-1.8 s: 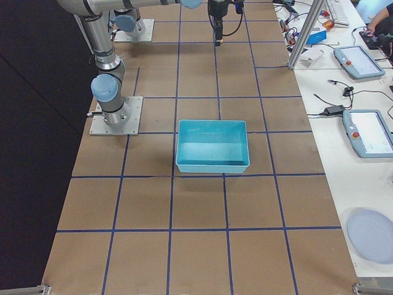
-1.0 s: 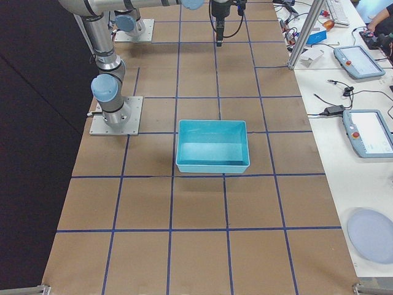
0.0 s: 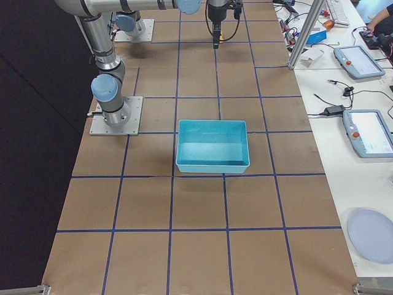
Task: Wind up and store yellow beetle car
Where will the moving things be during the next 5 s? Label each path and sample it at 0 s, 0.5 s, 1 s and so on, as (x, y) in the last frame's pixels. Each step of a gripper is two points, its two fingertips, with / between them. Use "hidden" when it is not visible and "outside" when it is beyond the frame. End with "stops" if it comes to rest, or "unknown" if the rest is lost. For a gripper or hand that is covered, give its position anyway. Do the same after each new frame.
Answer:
robot's left gripper: (220, 17)/(213, 22) (220, 25)/(210, 29) (226, 28)/(214, 30) (227, 29)/(216, 30) (226, 31)/(217, 32) (225, 33)/(216, 34) stops

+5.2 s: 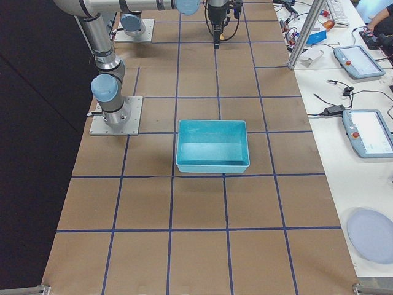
yellow beetle toy car: (220, 37) (220, 35) (219, 34) hidden hidden hidden hidden hidden hidden hidden (222, 87)
robot's left gripper: (221, 33)/(216, 33) (221, 31)/(216, 31) (221, 29)/(216, 29) (221, 27)/(216, 27) (220, 25)/(215, 26) (219, 23)/(214, 23) (218, 22)/(213, 22) (217, 21)/(212, 21) (220, 19)/(211, 19) (220, 13)/(211, 14) (223, 3)/(214, 6)

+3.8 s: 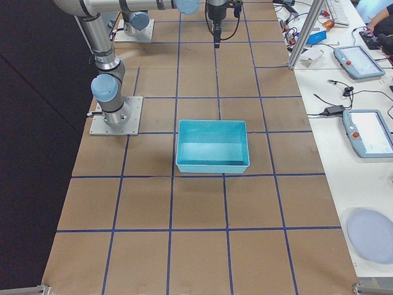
yellow beetle toy car: hidden hidden hidden (222, 93) (225, 119) stops
robot's left gripper: (219, 20)/(211, 20) (220, 16)/(210, 17) (221, 7)/(212, 9) outside outside outside outside outside stops
robot's right gripper: (217, 35)/(217, 48) (217, 36)/(217, 48) (217, 36)/(217, 48) (217, 36)/(217, 48) (217, 36)/(217, 49) (217, 37)/(217, 49) (218, 47)/(222, 59) (222, 70)/(232, 82) (228, 93)/(240, 104) (226, 100)/(239, 110) (225, 104)/(241, 110)

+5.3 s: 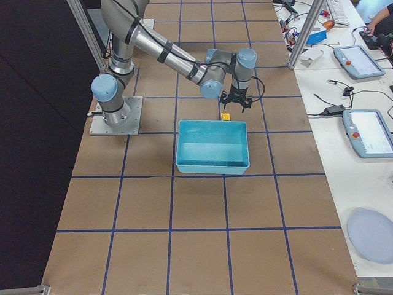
yellow beetle toy car: (225, 119) (226, 118) (227, 117) (229, 116) (236, 114) (230, 123) (213, 142) (208, 147) (205, 150) stops
robot's right gripper: (225, 108)/(241, 112) (220, 115)/(235, 116) (219, 118)/(232, 119) (225, 114)/(233, 115) (237, 100)/(246, 102) (231, 120)/(237, 127) (215, 138)/(215, 146) (209, 146)/(208, 154) (210, 142)/(207, 157) (213, 123)/(211, 139) (221, 74)/(220, 89)

